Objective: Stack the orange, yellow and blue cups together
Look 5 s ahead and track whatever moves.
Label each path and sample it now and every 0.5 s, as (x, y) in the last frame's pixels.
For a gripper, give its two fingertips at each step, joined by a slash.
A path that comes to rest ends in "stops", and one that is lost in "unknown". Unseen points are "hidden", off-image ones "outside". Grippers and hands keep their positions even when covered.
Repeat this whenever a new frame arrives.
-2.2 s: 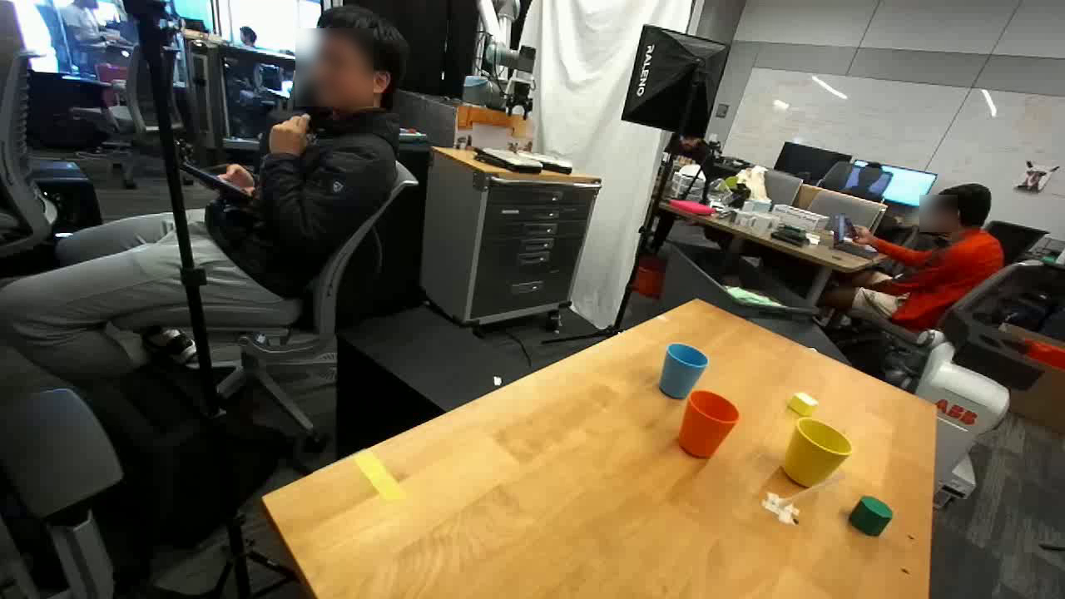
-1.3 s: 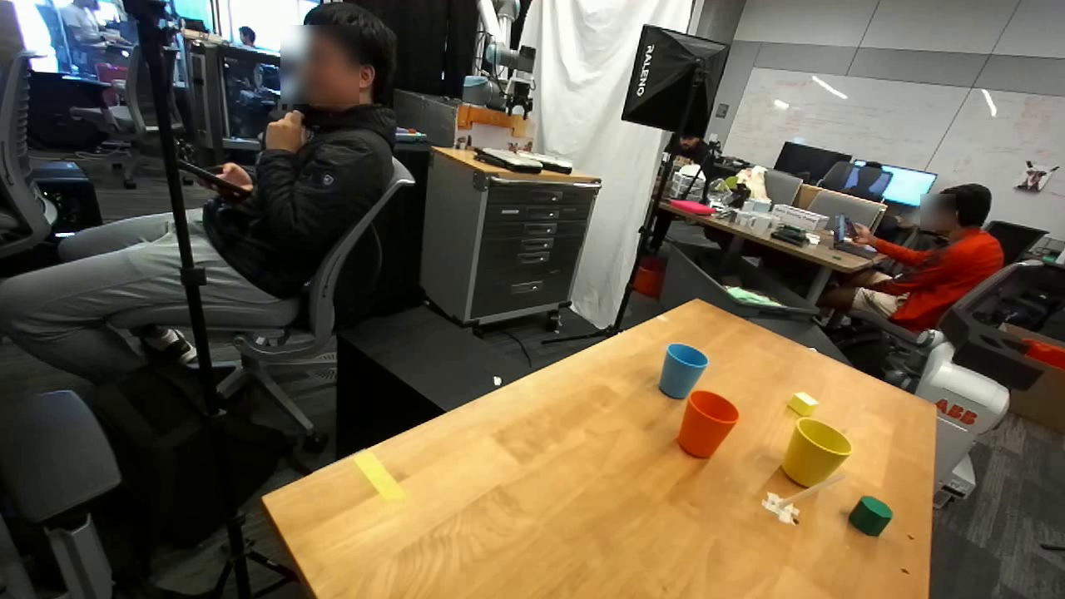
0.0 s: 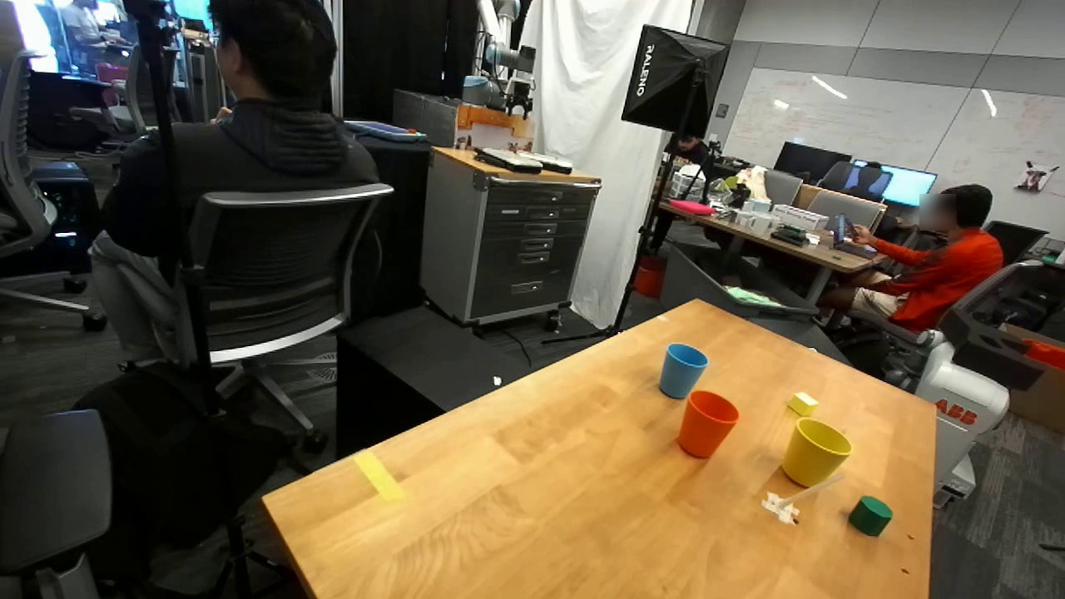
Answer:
gripper: outside outside outside (999, 317)/(951, 305) (916, 336)/(858, 319) (875, 361)/(815, 345) (873, 390)/(812, 374) (868, 419)/(807, 402) (868, 425)/(807, 408) (840, 414)/(783, 396) (830, 425)/(774, 409)

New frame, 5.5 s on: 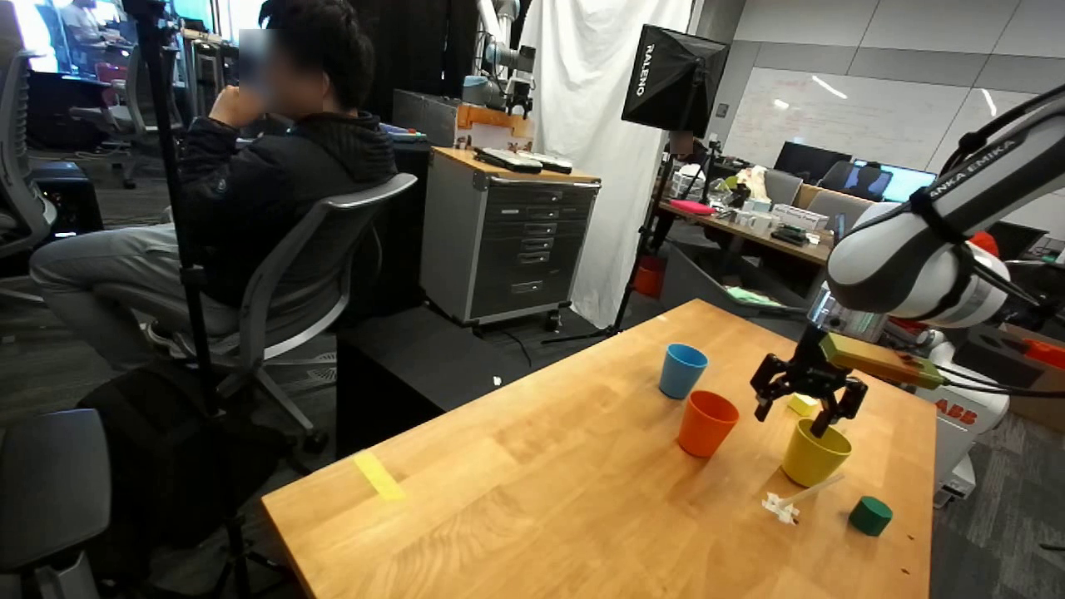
yellow cup: (815, 453) (807, 448) (799, 444) (790, 439) (779, 426) (770, 398) (785, 366) (791, 346) (772, 348) (744, 359) (732, 379)
gripper: (813, 434)/(760, 420) (784, 439)/(761, 433) (775, 433)/(767, 431) (774, 424)/(770, 423) (768, 409)/(765, 408) (758, 382)/(756, 382) (776, 342)/(773, 341) (787, 326)/(784, 325) (761, 311)/(758, 310) (731, 337)/(729, 337) (720, 360)/(717, 359)

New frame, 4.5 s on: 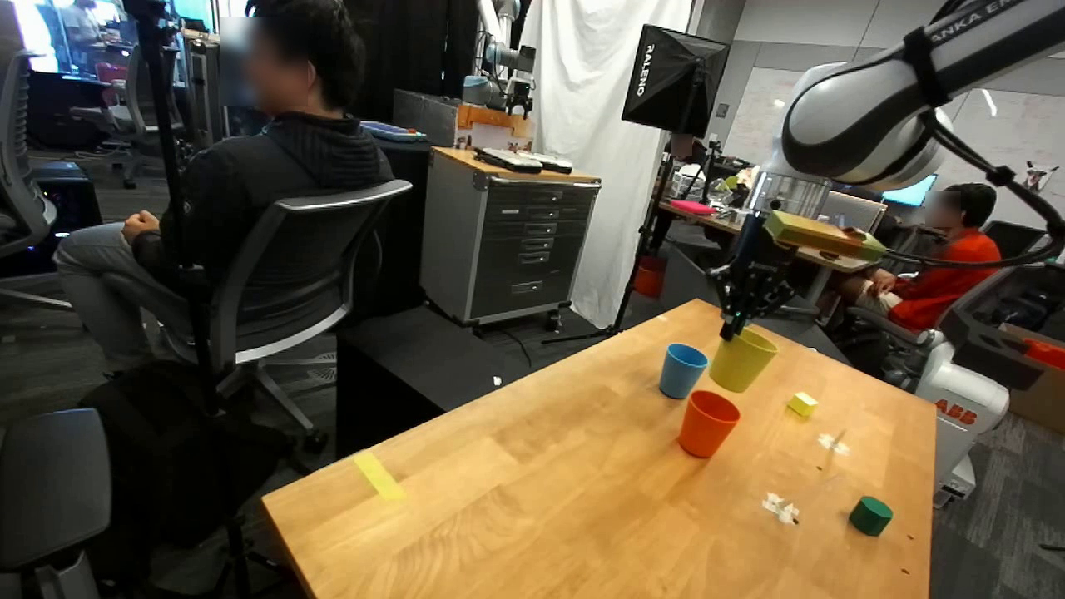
yellow cup: (742, 359) (732, 380) (723, 384) (709, 396) (710, 418) stops
gripper: (730, 339)/(727, 339) (720, 361)/(717, 360) (708, 364)/(705, 364) (696, 376)/(694, 376) (698, 404)/(695, 404) (708, 409)/(689, 407) (720, 406)/(682, 402) (726, 378)/(688, 372) (769, 327)/(727, 313) (806, 333)/(757, 312) (804, 335)/(754, 312)

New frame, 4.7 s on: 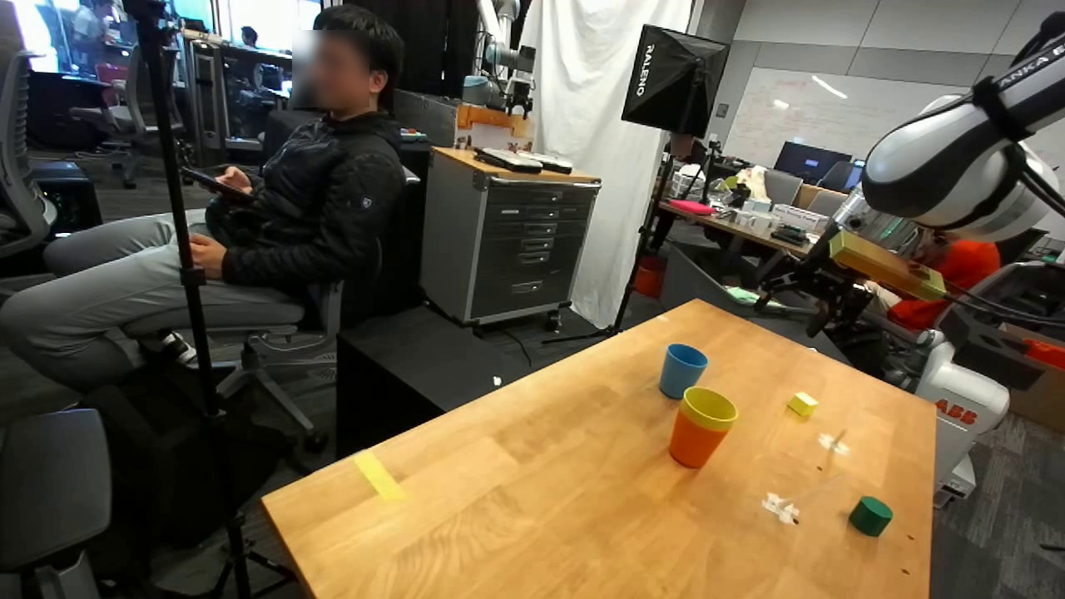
gripper: (807, 334)/(757, 312) (804, 337)/(754, 314) (802, 344)/(752, 322) (794, 343)/(744, 321) (777, 347)/(728, 326) (762, 348)/(714, 329) (750, 359)/(702, 342) (740, 364)/(693, 348) (734, 369)/(688, 355) (717, 373)/(697, 367) (705, 365)/(703, 364)

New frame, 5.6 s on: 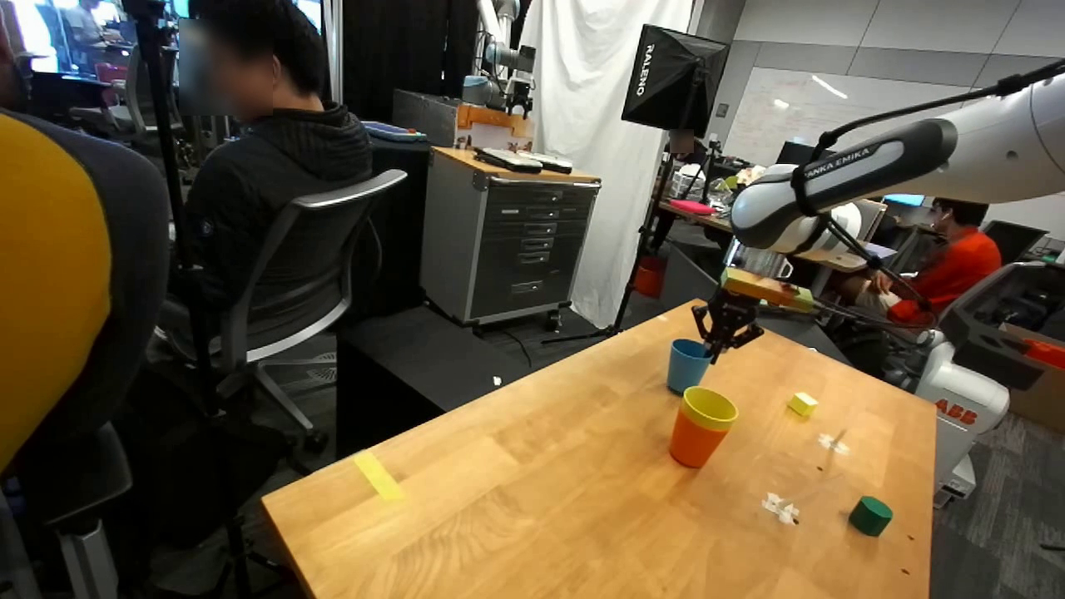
blue cup: (689, 366) (700, 343) (712, 326) (742, 322) (779, 331) (775, 352) (758, 357) (735, 367) (727, 378) (724, 393) (721, 401)
gripper: (712, 363)/(709, 362) (724, 340)/(722, 340) (733, 320)/(730, 320) (769, 315)/(767, 315) (807, 320)/(805, 320) (802, 346)/(800, 346) (782, 349)/(780, 349) (757, 357)/(756, 357) (749, 367)/(747, 367) (747, 383)/(745, 383) (747, 389)/(741, 390)

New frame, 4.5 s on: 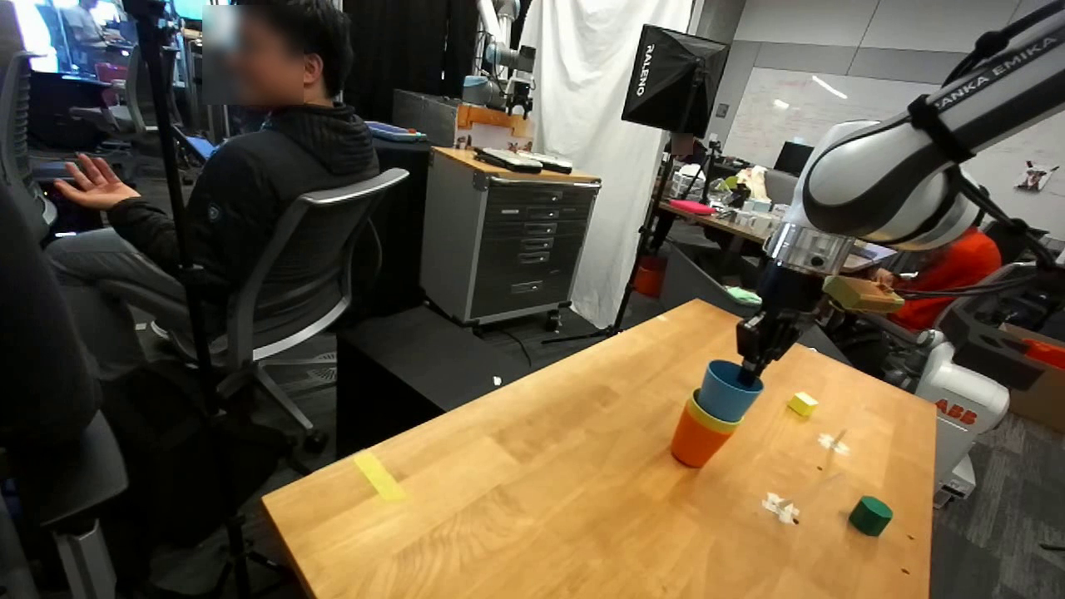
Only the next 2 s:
gripper: (747, 384)/(745, 384) (747, 389)/(741, 390) (753, 382)/(730, 384) (752, 380)/(730, 382) (772, 353)/(747, 360)

